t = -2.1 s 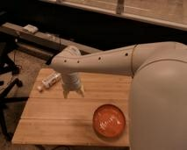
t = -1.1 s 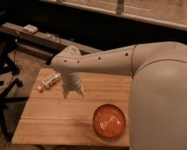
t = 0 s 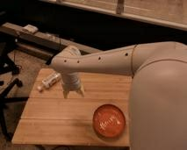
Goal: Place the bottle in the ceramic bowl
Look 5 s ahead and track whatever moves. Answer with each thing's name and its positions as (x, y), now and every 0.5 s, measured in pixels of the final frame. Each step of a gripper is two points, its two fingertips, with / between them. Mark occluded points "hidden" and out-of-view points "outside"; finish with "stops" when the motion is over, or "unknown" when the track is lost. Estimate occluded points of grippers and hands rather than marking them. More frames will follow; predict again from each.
robot's right gripper: (66, 98)/(84, 96) (64, 98)/(82, 95) (57, 94)/(73, 91) (55, 86)/(69, 84) (48, 81)/(63, 78) (39, 79)/(54, 76) (39, 83)/(53, 79) (43, 84)/(56, 79) (46, 82)/(60, 79) (46, 82)/(60, 81) (46, 83)/(59, 83)

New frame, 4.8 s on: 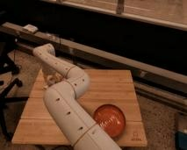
clear plastic bottle with white cap: (52, 81) (51, 81) (55, 82) (63, 87) (75, 93) (92, 104) (97, 107) (97, 108) (101, 112) (106, 116) (108, 117)
robot's right gripper: (46, 82)/(60, 82) (48, 85)/(58, 84) (55, 87)/(57, 87) (62, 89)/(63, 89) (74, 97)/(76, 97) (90, 111)/(91, 111) (95, 114)/(96, 114) (94, 114)/(96, 114) (96, 118)/(97, 118) (101, 121)/(108, 123) (100, 121)/(112, 125)

